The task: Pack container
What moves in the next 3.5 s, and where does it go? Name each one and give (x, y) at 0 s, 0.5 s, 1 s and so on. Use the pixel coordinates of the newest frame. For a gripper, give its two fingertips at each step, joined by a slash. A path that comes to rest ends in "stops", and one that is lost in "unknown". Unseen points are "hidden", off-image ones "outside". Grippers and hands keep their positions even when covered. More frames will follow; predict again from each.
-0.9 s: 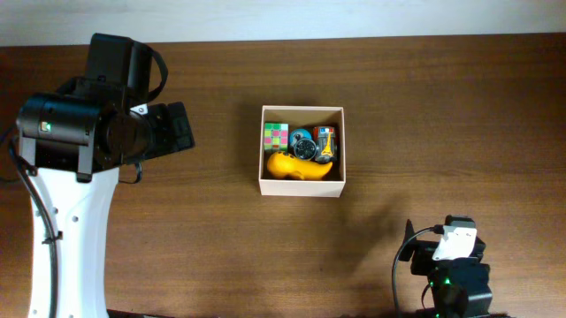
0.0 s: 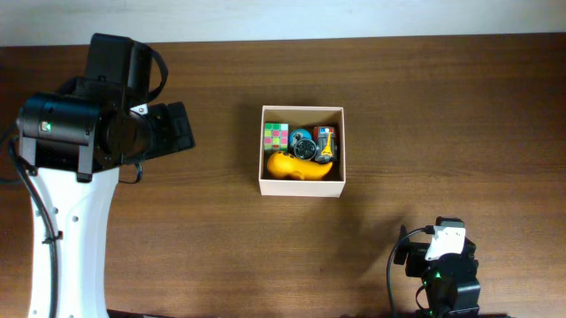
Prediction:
robot's left gripper: (122, 148)/(180, 132) (122, 148)/(180, 132) (86, 120)/(147, 102) (93, 196)/(151, 186) (132, 223)/(180, 218) (139, 226)/(185, 221) stops

